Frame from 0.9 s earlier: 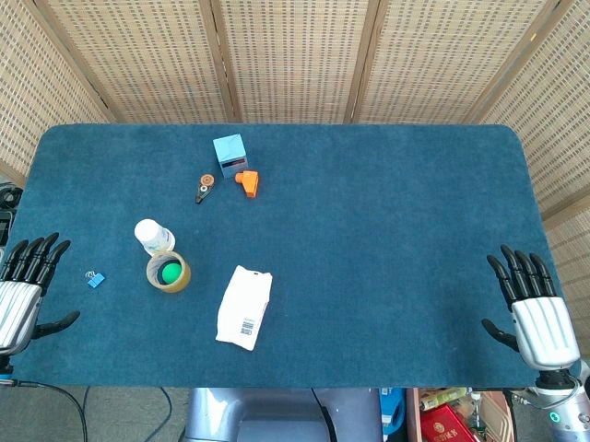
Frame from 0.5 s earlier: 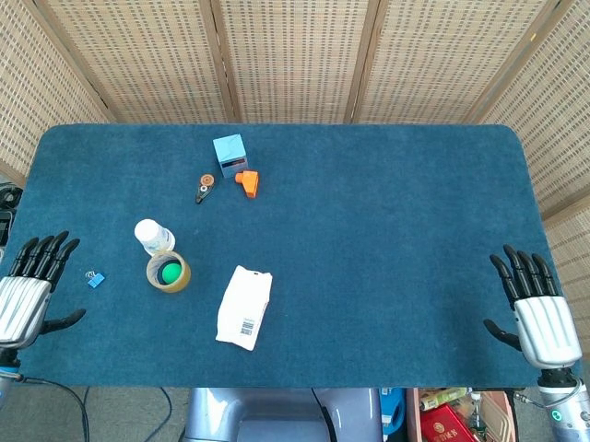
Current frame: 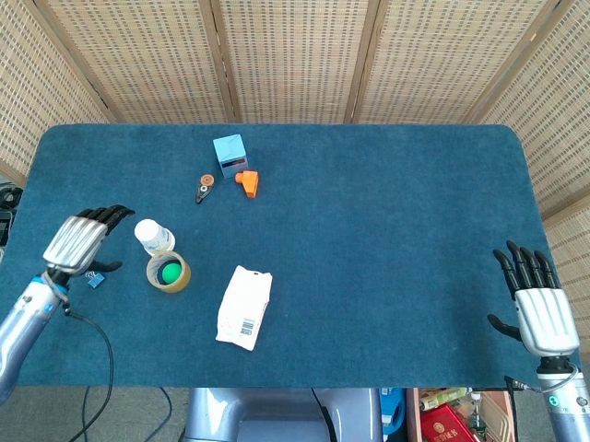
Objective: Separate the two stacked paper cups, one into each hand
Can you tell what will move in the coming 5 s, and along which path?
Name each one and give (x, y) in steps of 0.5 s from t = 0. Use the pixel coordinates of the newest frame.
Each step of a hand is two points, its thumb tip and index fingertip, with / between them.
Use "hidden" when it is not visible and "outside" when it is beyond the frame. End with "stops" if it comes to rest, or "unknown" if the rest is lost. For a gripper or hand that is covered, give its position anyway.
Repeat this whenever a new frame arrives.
white paper cup with blue print: (154, 237) (154, 237) (153, 233) (147, 220) (160, 204) (241, 212) (289, 222) (315, 230) (320, 234) stops
white paper cup with green print: (156, 239) (156, 239) (155, 235) (150, 221) (164, 205) (245, 213) (293, 223) (319, 232) (325, 235) stops
left robot hand: (122, 264)/(135, 212) (138, 250)/(154, 207) (143, 245)/(152, 210) (140, 230)/(141, 201) (148, 215)/(143, 187) (226, 219)/(222, 191) (274, 226)/(272, 199) (301, 233)/(298, 207) (307, 237)/(305, 211) stops
right robot hand: (489, 316)/(494, 250) (494, 312)/(502, 247) (495, 312)/(503, 247) (492, 314)/(498, 248) (486, 304)/(483, 240) (474, 279)/(467, 233) (428, 257)/(414, 225) (377, 243)/(358, 220) (347, 241)/(329, 219) (343, 240)/(324, 223) (341, 240)/(324, 225)

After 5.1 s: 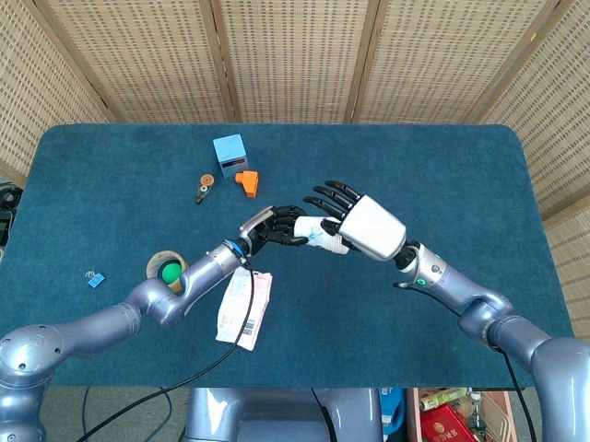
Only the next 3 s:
white paper cup with blue print: (320, 234) (317, 232) (303, 225) (250, 207) (188, 208) (151, 220) (157, 234)
white paper cup with green print: (325, 235) (328, 235) (342, 235) (382, 245) (397, 258) (387, 269) (390, 279)
left robot hand: (308, 240)/(306, 215) (306, 239)/(304, 214) (291, 232)/(289, 206) (238, 214)/(236, 187) (177, 215)/(178, 187) (139, 227)/(141, 191) (133, 236)/(134, 172)
right robot hand: (341, 240)/(324, 226) (344, 241)/(328, 227) (361, 243)/(344, 229) (404, 254)/(386, 237) (411, 264)/(395, 249) (398, 269)/(379, 250) (395, 270)/(359, 227)

